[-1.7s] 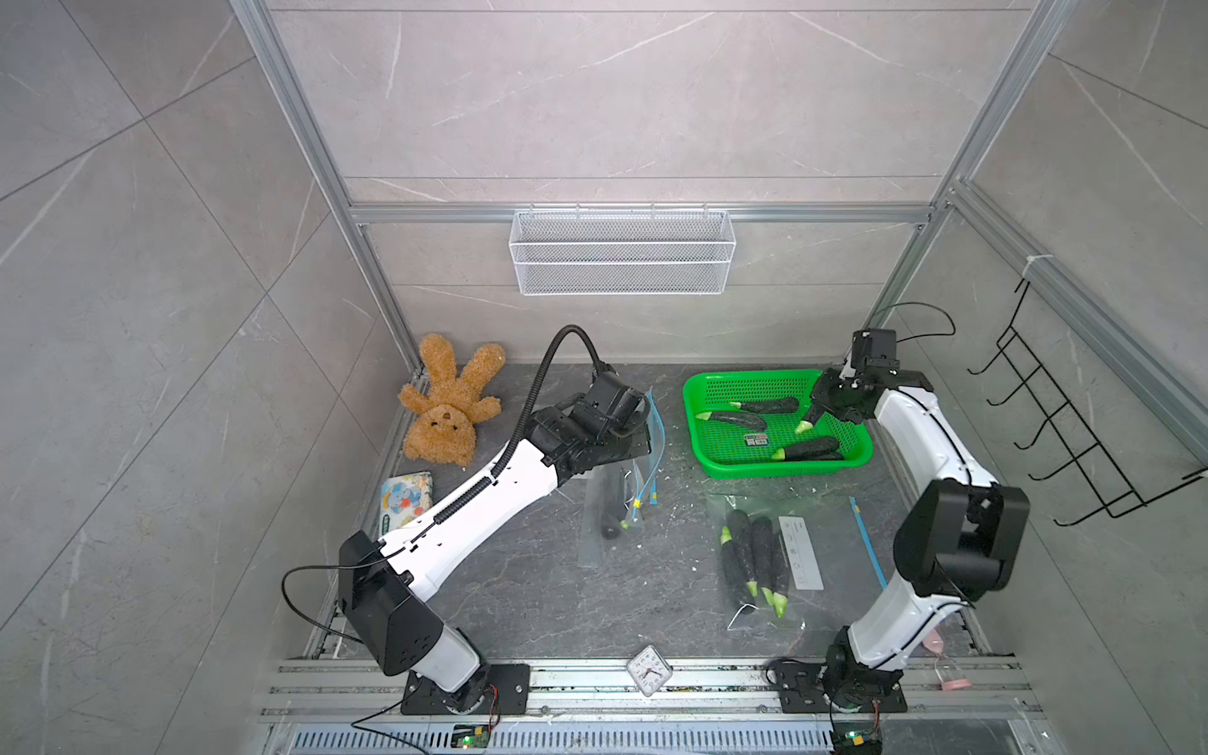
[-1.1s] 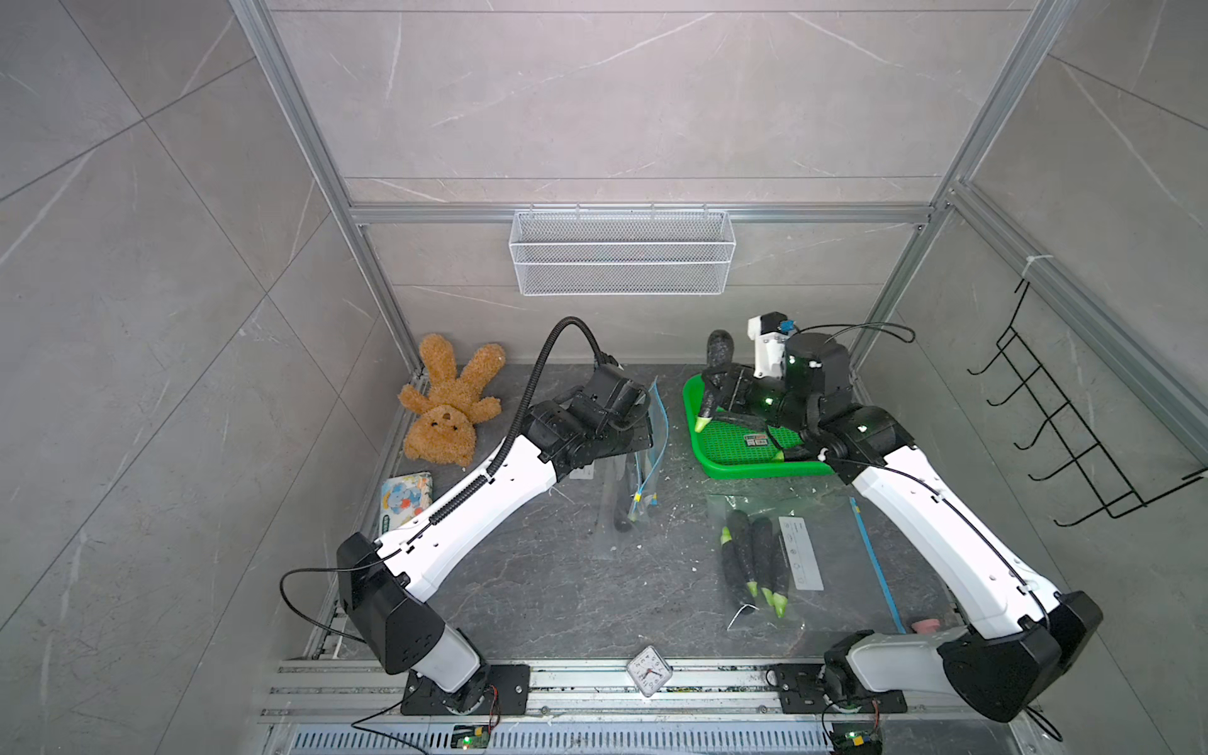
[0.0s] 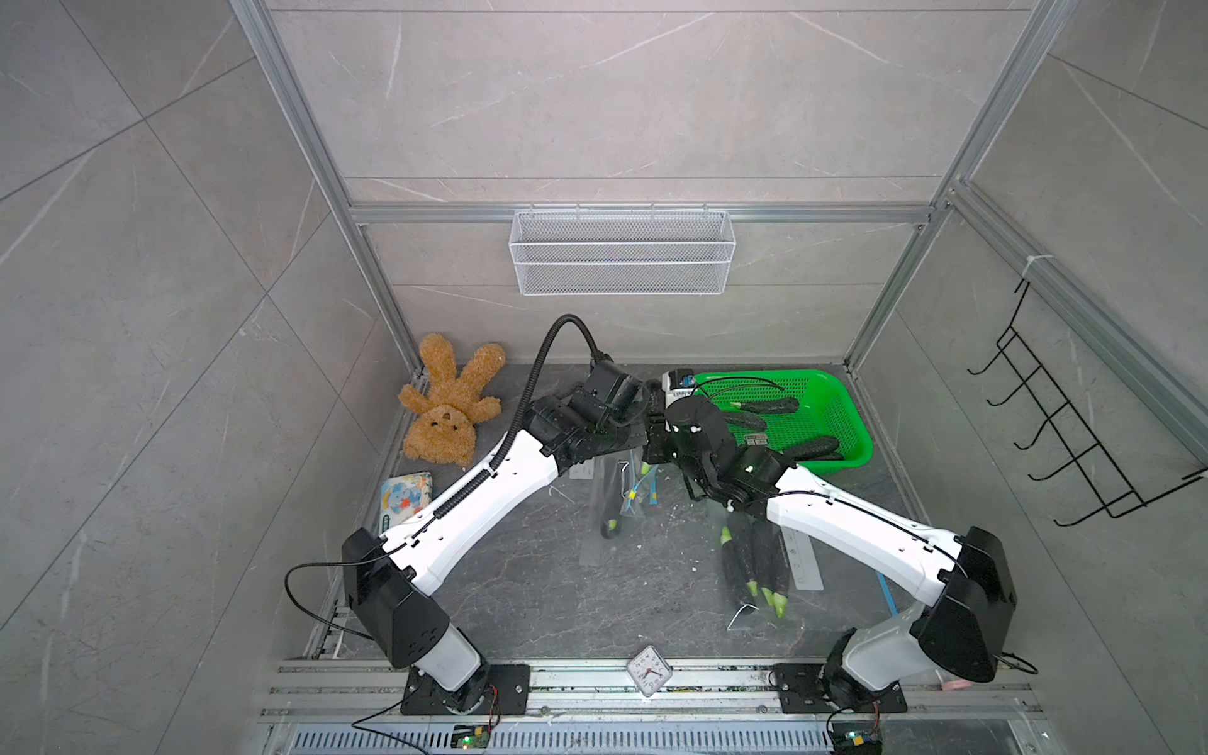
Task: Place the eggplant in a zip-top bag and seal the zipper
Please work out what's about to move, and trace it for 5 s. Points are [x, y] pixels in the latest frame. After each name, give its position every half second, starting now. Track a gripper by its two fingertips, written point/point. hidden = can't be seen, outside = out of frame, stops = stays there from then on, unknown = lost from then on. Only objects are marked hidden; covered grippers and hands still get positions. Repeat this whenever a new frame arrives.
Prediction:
zip-top bag holding eggplants: [629, 472] [628, 469] [627, 467] [630, 454] [634, 440] [635, 438] [637, 436] [638, 434] [662, 455] [683, 470] [672, 479]
dark eggplant with green stem: [653, 427] [649, 443] [644, 459] [644, 458] [646, 453] [645, 455] [644, 457] [644, 459] [670, 476] [689, 498] [674, 503]
robot's left gripper: [635, 429]/[635, 429] [638, 425]/[638, 425] [635, 420]/[636, 420] [632, 416]/[632, 416] [629, 383]/[630, 383] [630, 376]/[631, 376] [630, 377]/[630, 377] [630, 377]/[630, 377] [620, 380]/[647, 366] [639, 382]/[664, 405] [675, 397]/[686, 439]
robot's right gripper: [642, 421]/[657, 420] [647, 409]/[662, 408] [640, 411]/[666, 411] [679, 403]/[703, 400] [673, 494]/[689, 477] [643, 478]/[660, 462] [647, 455]/[654, 450] [660, 448]/[661, 447] [687, 429]/[688, 428] [702, 443]/[703, 442] [705, 446]/[706, 445]

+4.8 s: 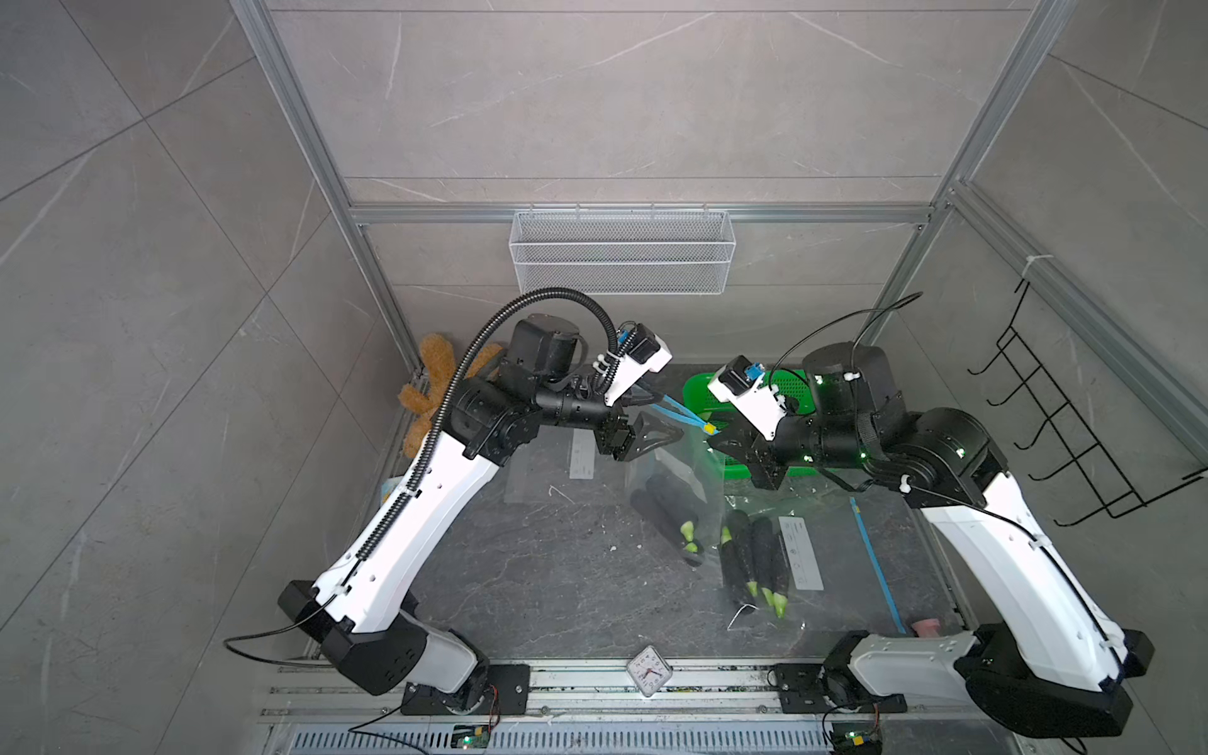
zip-top bag holding eggplants: [674, 478] [670, 481] [666, 485] [662, 489] [671, 492] [665, 490] [649, 487] [632, 492] [644, 490] [667, 484] [687, 479]
dark eggplant with green stem: [676, 502] [673, 505] [669, 508] [666, 512] [676, 514] [670, 517] [662, 517] [660, 522] [669, 516] [682, 513] [695, 512]
robot's left gripper: [664, 400]/[680, 435] [680, 405]/[686, 449] [688, 414]/[691, 456] [693, 418]/[692, 457] [694, 424]/[693, 455] [693, 432]/[692, 449] [692, 444]/[692, 446] [690, 445]/[690, 447] [685, 444]/[685, 446] [658, 448]/[659, 450] [634, 453]/[635, 455]
robot's right gripper: [709, 442]/[710, 441] [704, 450]/[704, 449] [697, 454]/[697, 453] [693, 454]/[693, 453] [691, 454]/[692, 453] [691, 455]/[692, 453] [691, 452]/[692, 451] [696, 449]/[696, 447] [716, 438]/[717, 437] [744, 430]/[745, 429] [765, 426]/[766, 425]

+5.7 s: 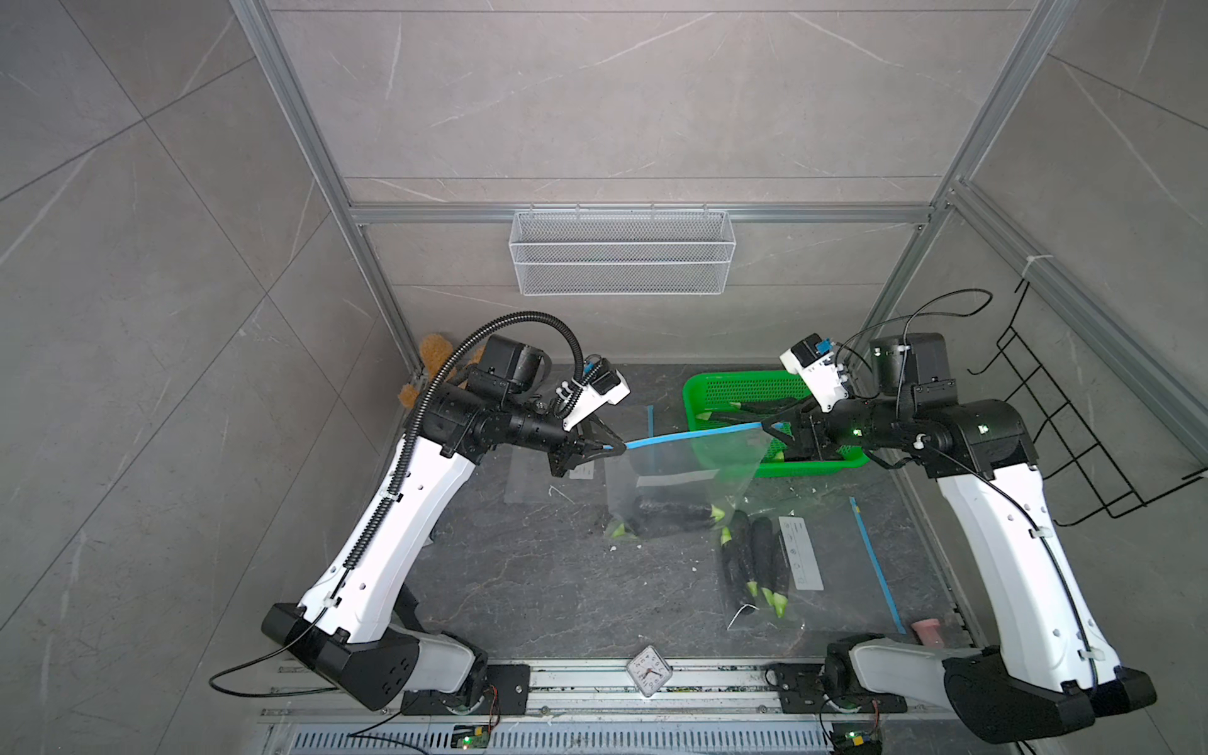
zip-top bag holding eggplants: [681, 483] [647, 481] [645, 484] [644, 488] [660, 483] [656, 487] [614, 529] [627, 555] [645, 555] [662, 565] [674, 571]
dark eggplant with green stem: [683, 513] [649, 503] [657, 504] [654, 509] [664, 505] [655, 512] [597, 561] [594, 584] [616, 574] [635, 571] [653, 569]
robot's left gripper: [622, 447]/[623, 449] [627, 432]/[628, 434] [629, 432]/[630, 434] [629, 431]/[630, 433] [627, 425]/[631, 434] [524, 373]/[563, 384] [488, 375]/[527, 362] [504, 372]/[537, 358] [509, 386]/[541, 373] [517, 406]/[549, 392] [535, 426]/[572, 415]
robot's right gripper: [763, 425]/[779, 415] [692, 433]/[704, 404] [667, 436]/[677, 408] [668, 434]/[670, 426] [680, 433]/[680, 432] [676, 456]/[677, 455] [619, 491]/[620, 490] [662, 516]/[663, 516] [705, 516]/[706, 516] [730, 539]/[731, 540] [747, 519]/[772, 526]

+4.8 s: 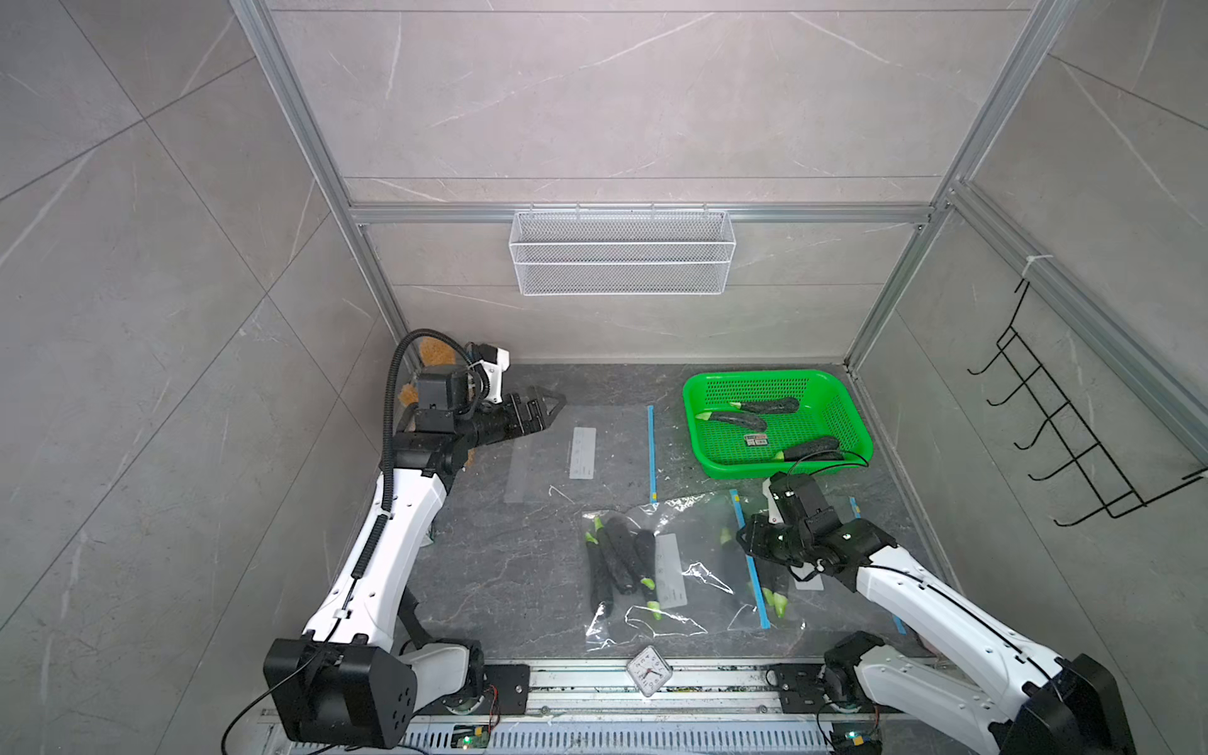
robot's left gripper: [529, 412]/[563, 400] [557, 443]/[601, 437] [610, 450]/[653, 453] [624, 450]/[661, 454] [623, 459]/[653, 463] [634, 463]/[645, 464] [633, 465]/[633, 465] [624, 453]/[624, 453] [614, 458]/[636, 463] [614, 471]/[631, 476] [616, 476]/[631, 480]
robot's right gripper: [738, 537]/[752, 541] [746, 489]/[791, 500] [749, 470]/[793, 480] [764, 468]/[801, 482] stops

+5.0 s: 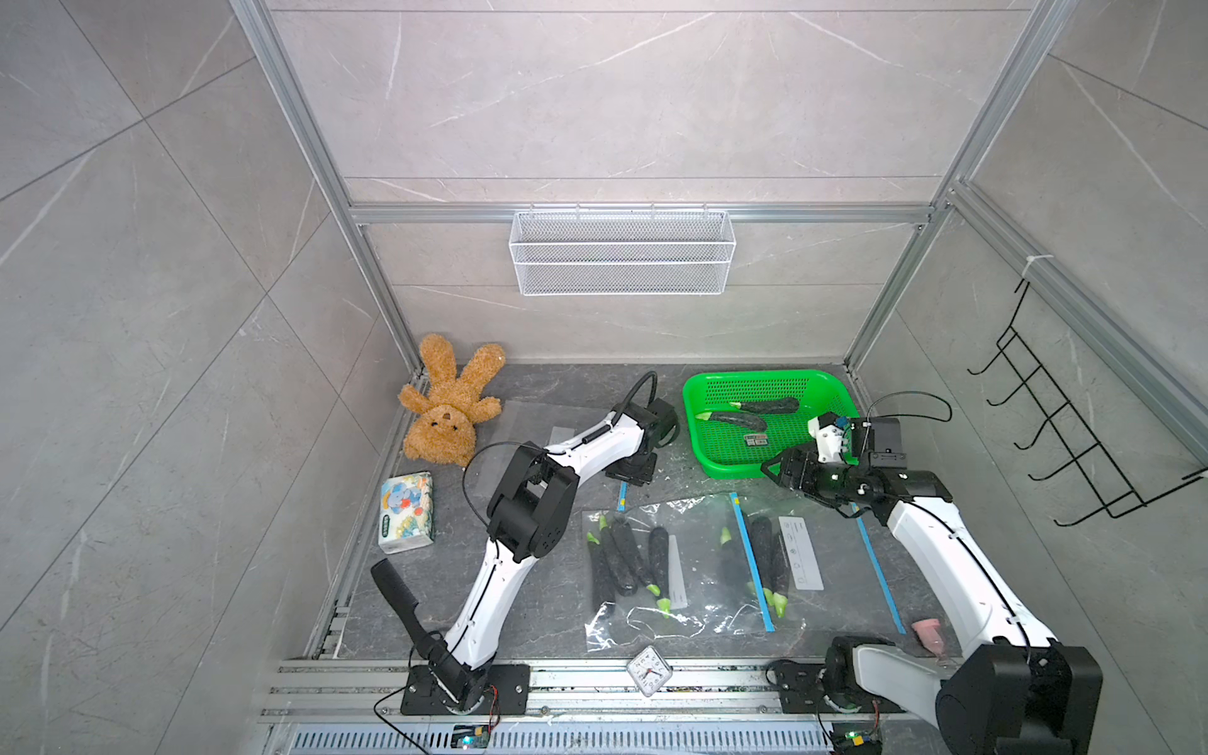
empty zip-top bag: [559, 453] [557, 453] [554, 452] [552, 448] [550, 446] [549, 447] [545, 448] [541, 449] [539, 449] [556, 437] [594, 433]
robot's left gripper: [616, 476]/[631, 480] [617, 481]/[625, 482] [618, 480]/[618, 480] [612, 471]/[612, 471] [605, 468]/[605, 468] [600, 467]/[607, 469] [599, 468]/[620, 474] [600, 468]/[612, 471] [600, 471]/[601, 471] [607, 444]/[608, 444] [624, 440]/[625, 440]
robot's right gripper: [763, 468]/[792, 481] [763, 468]/[792, 481] [763, 468]/[792, 481] [750, 474]/[777, 486] [718, 480]/[746, 488] [720, 478]/[747, 486] [721, 476]/[748, 484] [721, 477]/[750, 485] [724, 478]/[753, 486] [712, 478]/[740, 485] [674, 454]/[695, 461]

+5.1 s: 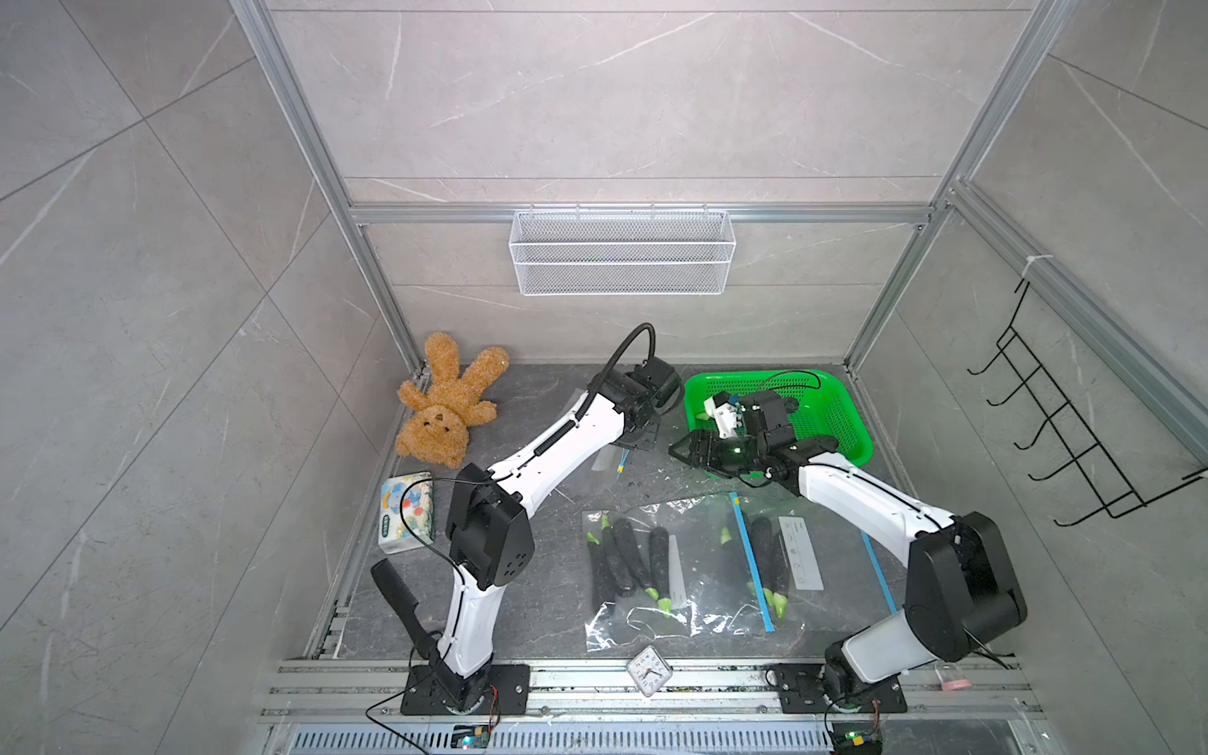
empty zip-top bag: [602, 432] [608, 432] [615, 433] [621, 435] [627, 436] [639, 439] [650, 442] [651, 444] [651, 444] [648, 442] [640, 448]
robot's left gripper: [625, 437]/[626, 437] [630, 438]/[630, 438] [632, 438]/[632, 438] [636, 437]/[636, 438] [628, 436]/[640, 438] [625, 432]/[632, 433] [623, 427]/[629, 428] [629, 433]/[655, 436] [645, 442]/[669, 445] [644, 450]/[651, 452] [643, 435]/[643, 435]
robot's right gripper: [670, 451]/[690, 459] [651, 429]/[670, 437] [644, 426]/[658, 434] [647, 430]/[648, 431] [650, 424]/[651, 425] [655, 436]/[656, 437] [661, 444]/[662, 444] stops

